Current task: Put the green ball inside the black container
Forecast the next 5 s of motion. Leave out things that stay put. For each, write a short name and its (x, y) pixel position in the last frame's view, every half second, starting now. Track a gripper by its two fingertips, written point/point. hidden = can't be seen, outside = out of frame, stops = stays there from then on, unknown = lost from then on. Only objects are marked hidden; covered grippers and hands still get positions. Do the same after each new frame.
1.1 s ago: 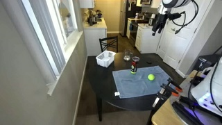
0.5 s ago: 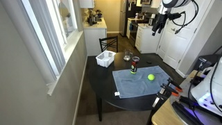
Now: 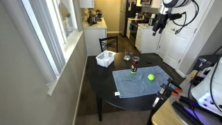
green tennis ball: (151, 77) (151, 77) (151, 77) (151, 77) (151, 77) (151, 77) (151, 77) (151, 77) (151, 76) (150, 76) (149, 72)
gripper: (160, 34)/(154, 36) (164, 41)/(157, 43) (161, 50)/(155, 51) (159, 53)/(153, 55) (159, 54)/(153, 55) (157, 59)/(150, 61) (157, 67)/(151, 68) (155, 71)/(149, 74) (153, 75)/(148, 77) (152, 76)/(148, 78) (150, 72)/(146, 73)

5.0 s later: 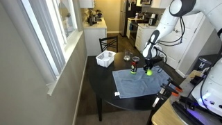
green tennis ball: (149, 72) (147, 66) (143, 59) (140, 55) (140, 55) (140, 55) (138, 55) (137, 56) (136, 60) stops
gripper: (150, 72)/(146, 73) (148, 66)/(145, 67) (143, 58)/(139, 59) (140, 53)/(136, 54) (142, 53)/(138, 54) (140, 55)/(137, 55) (139, 54)/(135, 55) (138, 54)/(135, 54) (140, 54)/(135, 55) (140, 56)/(135, 57) (140, 56)/(135, 57)

